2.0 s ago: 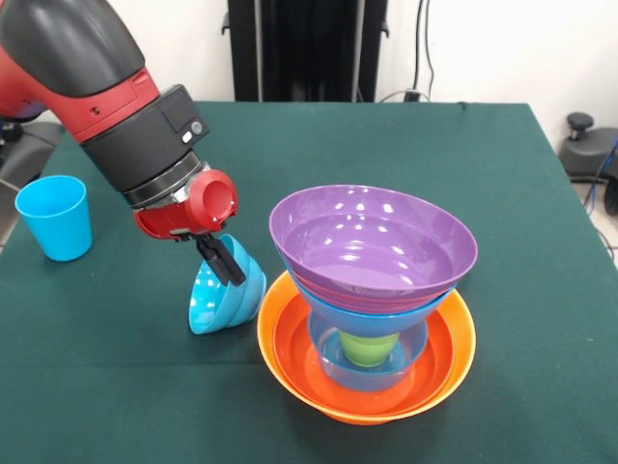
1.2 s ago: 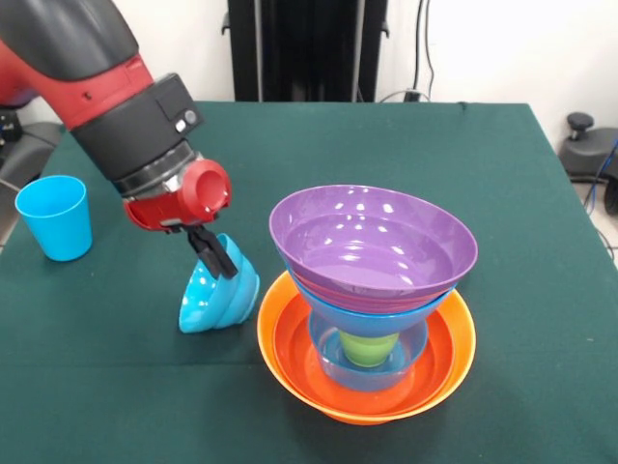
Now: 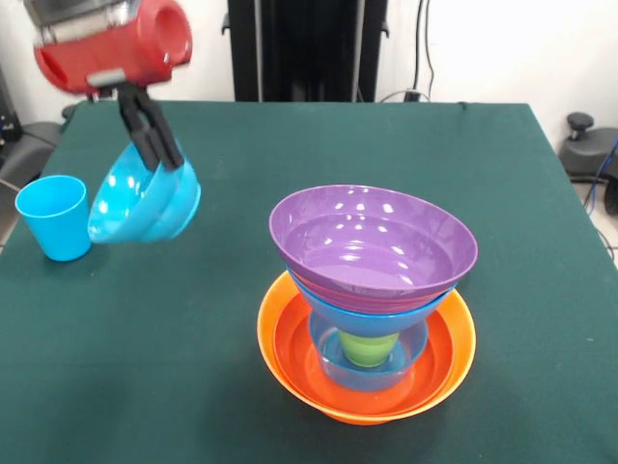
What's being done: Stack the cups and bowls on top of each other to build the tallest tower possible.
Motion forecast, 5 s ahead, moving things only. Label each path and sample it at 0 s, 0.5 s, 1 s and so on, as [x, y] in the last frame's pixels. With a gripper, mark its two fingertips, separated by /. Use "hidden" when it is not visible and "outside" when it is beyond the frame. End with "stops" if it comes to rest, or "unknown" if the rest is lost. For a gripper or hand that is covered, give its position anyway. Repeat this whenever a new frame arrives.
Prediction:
light blue bowl: [144, 194] [105, 125] [66, 63] [88, 43] [152, 67] [178, 116] [199, 158] [251, 163] [271, 159] [254, 154] [227, 145]
gripper: [171, 169]/[171, 169] [159, 100]/[159, 100] outside outside [216, 1]/[216, 1] [229, 47]/[229, 47] [247, 104]/[247, 104] [317, 125]/[317, 125] [334, 122]/[334, 122] [311, 113]/[311, 113] [280, 105]/[280, 105]

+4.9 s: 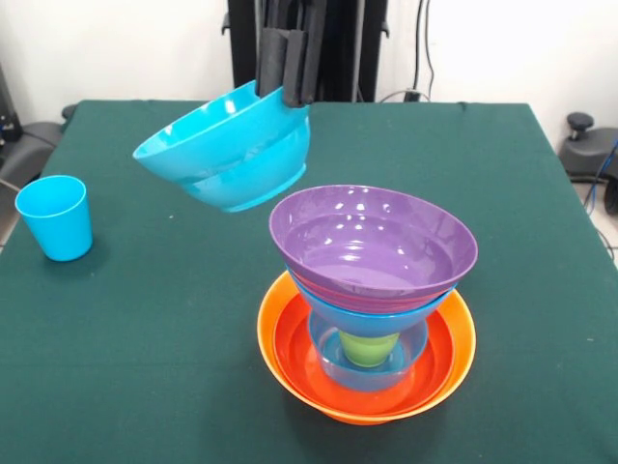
light blue bowl: [229, 147] [219, 138] [265, 137] [298, 143] [309, 171] [307, 194] [313, 200] [315, 200] [316, 204] [317, 215] [322, 226]
gripper: [286, 106]/[286, 106] [275, 98]/[275, 98] [326, 92]/[326, 92] [356, 98]/[356, 98] [365, 130]/[365, 130] [358, 158]/[358, 158] [362, 171]/[362, 171] [363, 174]/[363, 174] [361, 179]/[361, 179] [362, 196]/[362, 196] [362, 211]/[362, 211]

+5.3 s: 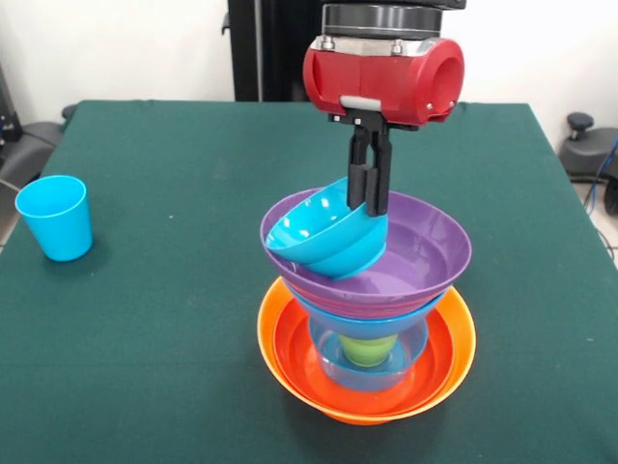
light blue bowl: [329, 229] [352, 225] [355, 222] [336, 219] [323, 218] [319, 218] [320, 231] [304, 276] [279, 344] [285, 348] [282, 342]
large purple bowl: [366, 246] [373, 243] [373, 243] [373, 243] [367, 245] [363, 246] [353, 257] [300, 315] [316, 325] stops
wide pink bowl: [365, 271] [370, 266] [370, 266] [370, 266] [366, 268] [363, 269] [356, 280] [326, 324] hidden hidden hidden
gripper: [369, 214]/[369, 214] [394, 210]/[394, 210] [398, 208]/[398, 208] [379, 205]/[379, 205] [363, 203]/[363, 203] [362, 208]/[362, 208] [368, 217]/[355, 213] [383, 222]/[341, 208] stops

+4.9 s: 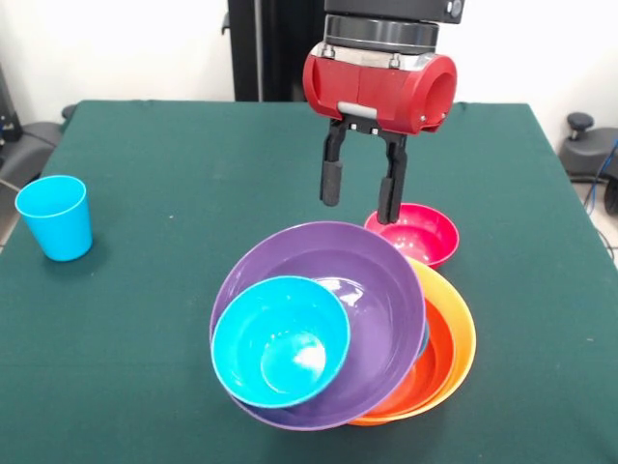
gripper: [381, 221]/[339, 207] [383, 166]/[338, 153] [384, 41]/[334, 32] outside outside outside outside [330, 60]/[277, 48] [301, 141]/[256, 124] [284, 196]/[243, 178] [320, 191]/[279, 174]

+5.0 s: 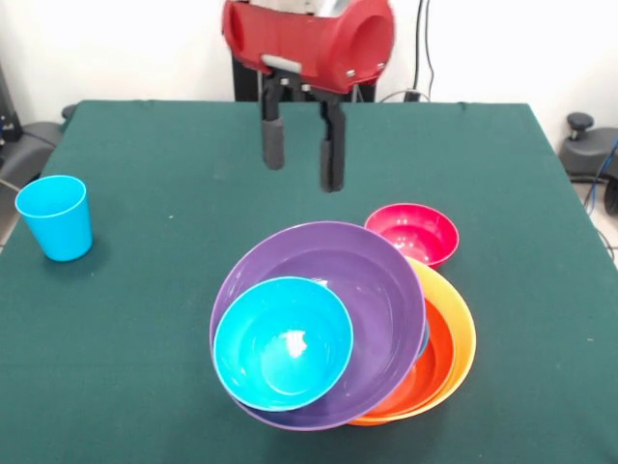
gripper: [316, 192]/[275, 175] [367, 165]/[321, 150] [327, 163]/[287, 149] [301, 185]/[268, 170] [338, 186]/[302, 172] [371, 188]/[333, 175] [387, 197]/[348, 185] [377, 210]/[341, 198] [370, 217]/[337, 205] [368, 226]/[336, 214] [385, 242]/[352, 230]

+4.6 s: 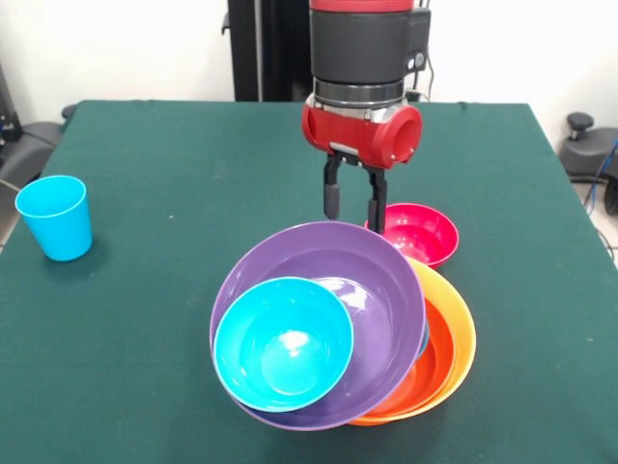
gripper: [371, 231]/[339, 219] [392, 245]/[360, 233] [403, 245]/[377, 236] [403, 244]/[403, 244] [415, 246]/[404, 242] [424, 247]/[391, 235] [386, 221]/[355, 210] [353, 217]/[324, 206] [355, 236]/[329, 224] [365, 236]/[337, 224] [368, 225]/[338, 214]

